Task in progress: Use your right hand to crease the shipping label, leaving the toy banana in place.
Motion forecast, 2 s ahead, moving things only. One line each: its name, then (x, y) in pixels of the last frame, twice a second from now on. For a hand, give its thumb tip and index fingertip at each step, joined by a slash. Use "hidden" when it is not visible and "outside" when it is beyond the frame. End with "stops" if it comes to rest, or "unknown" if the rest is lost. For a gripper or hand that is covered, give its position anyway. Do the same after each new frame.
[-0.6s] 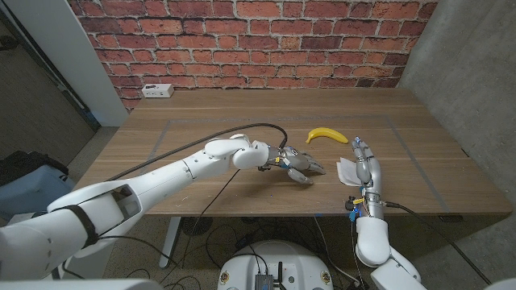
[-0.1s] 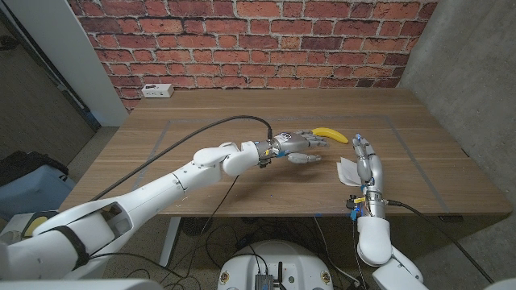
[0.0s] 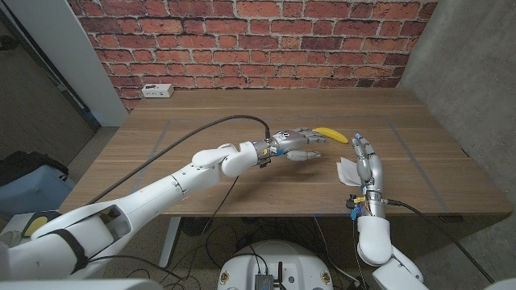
left robot hand: (321, 155)/(328, 142) (318, 143)/(323, 129) (309, 132)/(313, 118) (296, 124)/(300, 111) (283, 117)/(287, 105)
right robot hand: (356, 143)/(352, 138) (356, 142)/(352, 135) (355, 139)/(351, 132) (354, 137)/(350, 130) (352, 135)/(348, 128)

